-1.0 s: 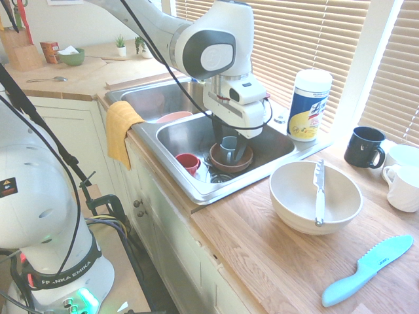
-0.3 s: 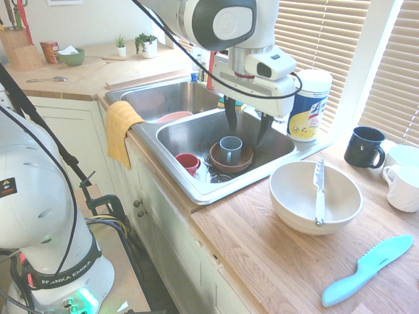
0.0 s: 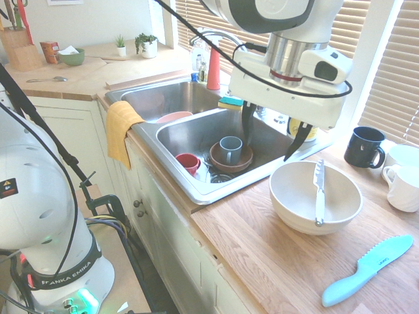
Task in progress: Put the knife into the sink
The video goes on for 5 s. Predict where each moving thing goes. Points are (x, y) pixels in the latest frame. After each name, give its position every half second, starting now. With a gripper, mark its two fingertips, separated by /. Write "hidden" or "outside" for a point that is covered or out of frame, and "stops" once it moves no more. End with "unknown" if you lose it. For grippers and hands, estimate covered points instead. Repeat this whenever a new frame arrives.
silver metal knife: (319, 192) (319, 192) (319, 192) (319, 192) (315, 190) (315, 178) (310, 130) (268, 108) (237, 133) (231, 161) (230, 175)
black two-finger gripper: (247, 145)/(284, 161) (285, 184)/(327, 201) (293, 200)/(334, 218) (297, 200)/(329, 214) (301, 206)/(317, 213) (300, 197)/(310, 203) (295, 139)/(302, 145) (250, 118)/(254, 121) (221, 141)/(224, 144) (215, 170)/(218, 173) (214, 183)/(217, 187)

